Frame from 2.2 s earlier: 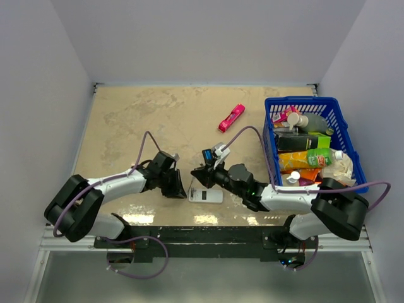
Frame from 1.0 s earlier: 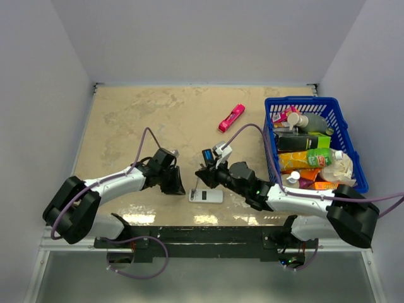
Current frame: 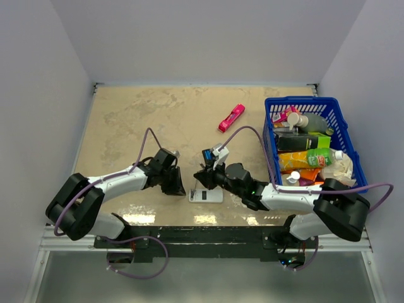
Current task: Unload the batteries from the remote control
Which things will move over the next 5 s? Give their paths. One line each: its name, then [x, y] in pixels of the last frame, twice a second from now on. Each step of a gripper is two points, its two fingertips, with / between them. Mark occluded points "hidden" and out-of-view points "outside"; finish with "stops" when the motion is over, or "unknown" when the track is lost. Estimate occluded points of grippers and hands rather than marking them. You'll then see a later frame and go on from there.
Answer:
thin screwdriver: [196, 181] [193, 182] [193, 182] [201, 153] [214, 141] [216, 146] [216, 152] [216, 155] [217, 141] [214, 139] [214, 139]
black battery: [192, 194] [188, 197] [183, 198] stops
robot's left gripper: [183, 194]/[185, 193] [182, 194]/[184, 194] [179, 192]/[181, 192] [171, 173]/[180, 171] [166, 173]/[181, 172] [169, 171]/[182, 170] [170, 170]/[183, 168] [175, 157]/[187, 155] [189, 147]/[199, 145] [194, 150]/[203, 148] [196, 152]/[204, 150]
robot's right gripper: [195, 174]/[196, 173] [192, 173]/[194, 172] [193, 173]/[194, 172] [200, 142]/[202, 141] [214, 130]/[216, 130] [218, 146]/[220, 145] [215, 152]/[217, 151] [215, 151]/[216, 151] [216, 131]/[217, 131] [215, 127]/[217, 126] [213, 129]/[214, 128]

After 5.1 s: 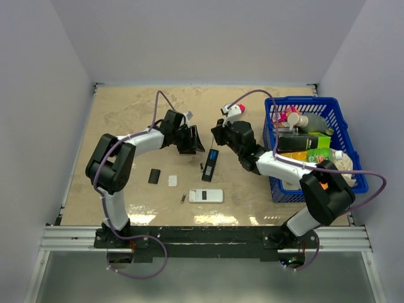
blue battery: [211, 155] [211, 155] [210, 155] [206, 158] [206, 158] [206, 158] [206, 158] [207, 158] [208, 158] [206, 159] [204, 160]
blue battery: [214, 156] [213, 155] [212, 155] [209, 157] [209, 157] [209, 157] [209, 157] [210, 157] [210, 157] [208, 158] [206, 159]
robot's left gripper: [196, 152]/[204, 150] [196, 152]/[204, 150] [196, 153]/[204, 151] [199, 155]/[202, 154] [201, 154]/[202, 153] [201, 154]/[202, 153] [201, 154]/[203, 153] [201, 154]/[203, 153] [202, 155]/[203, 155] [198, 159]/[200, 158] [191, 159]/[195, 158]
robot's right gripper: [213, 129]/[215, 128] [214, 133]/[215, 133] [215, 136]/[216, 136] [215, 141]/[216, 140] [209, 140]/[211, 140] [214, 138]/[216, 138] [215, 140]/[217, 140] [209, 142]/[211, 141] [215, 137]/[216, 137] [212, 136]/[213, 136] [211, 137]/[212, 137]

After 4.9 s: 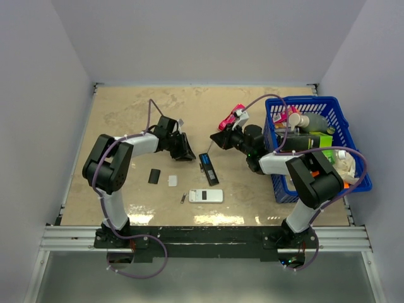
thin screwdriver: [211, 145] [211, 145] [211, 145] [211, 145] [212, 146] [213, 145] [213, 146] [212, 146] [210, 147] [207, 148] [203, 148]
black battery: [201, 167] [200, 168] [200, 168] [199, 168] [199, 168] [199, 168] [199, 168] [199, 168] [198, 168] [194, 170] [183, 173]
blue battery: [204, 160] [203, 160] [203, 160] [203, 160] [203, 160] [203, 160] [203, 160] [203, 160] [201, 161] [198, 163] [194, 169]
blue battery: [206, 159] [206, 160] [206, 160] [206, 160] [206, 160] [206, 160] [206, 160] [206, 160] [204, 160] [200, 161] [199, 162]
robot's right gripper: [211, 137]/[212, 136] [211, 137]/[212, 137] [211, 138]/[212, 137] [211, 138]/[212, 137] [214, 138]/[215, 138] [215, 138]/[216, 138] [215, 137]/[216, 137] [213, 138]/[214, 138] [211, 139]/[212, 139] [208, 140]/[209, 140] [202, 139]/[203, 138]

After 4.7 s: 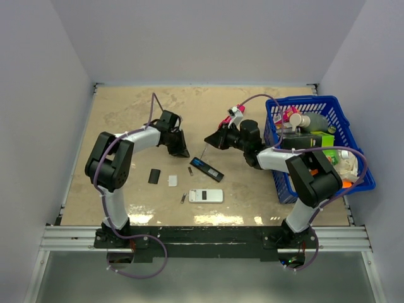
black battery: [191, 171] [178, 175] stops
blue battery: [197, 164] [191, 173] stops
robot's left gripper: [187, 156]/[188, 156] [186, 157]/[187, 157] [185, 161]/[187, 160] [189, 163]/[191, 162] [192, 162]/[194, 161] [195, 158]/[197, 157] [197, 157]/[199, 156] stops

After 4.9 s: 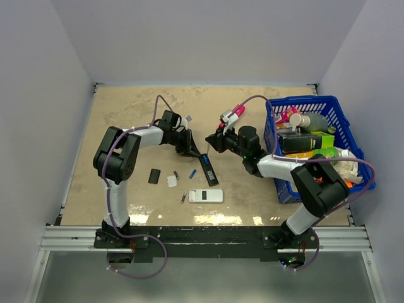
robot's right gripper: [206, 138]/[208, 137] [199, 146]/[200, 144] [209, 141]/[210, 140] [213, 140]/[214, 139] [209, 136]/[210, 136] [207, 137]/[208, 136] [205, 137]/[206, 137] [205, 138]/[206, 138] [204, 140]/[205, 140] stops

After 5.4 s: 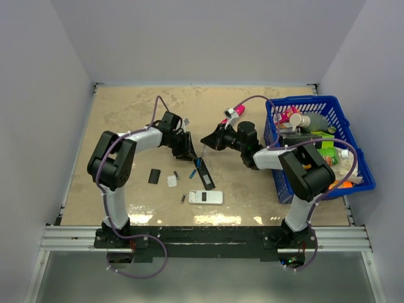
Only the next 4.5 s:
thin screwdriver: [204, 149] [203, 148] [200, 146] [201, 146] [205, 145] [204, 146] [199, 149] [195, 149] [198, 151] [211, 150]
blue battery: [193, 174] [193, 174] [193, 174] [193, 174] [193, 174] [193, 174] [192, 174] [186, 175] [181, 176] [179, 177]
blue battery: [198, 163] [198, 163] [199, 164] [200, 164] [200, 164] [200, 164] [196, 165] [190, 172] [185, 176] [185, 176]
robot's left gripper: [192, 159]/[196, 158] [186, 159]/[192, 158] [175, 156]/[182, 154] [175, 157]/[182, 156] [177, 160]/[184, 159] [178, 160]/[184, 159] [177, 160]/[184, 159] [177, 160]/[183, 159] [175, 158]/[182, 157] [162, 151]/[180, 151]
robot's right gripper: [202, 140]/[203, 140] [201, 138]/[202, 138] [196, 137]/[197, 136] [201, 133]/[202, 132] [204, 133]/[205, 133] [202, 136]/[203, 136] [197, 140]/[198, 139] [193, 139]/[194, 139] [194, 142]/[195, 142] [214, 140]/[216, 139]

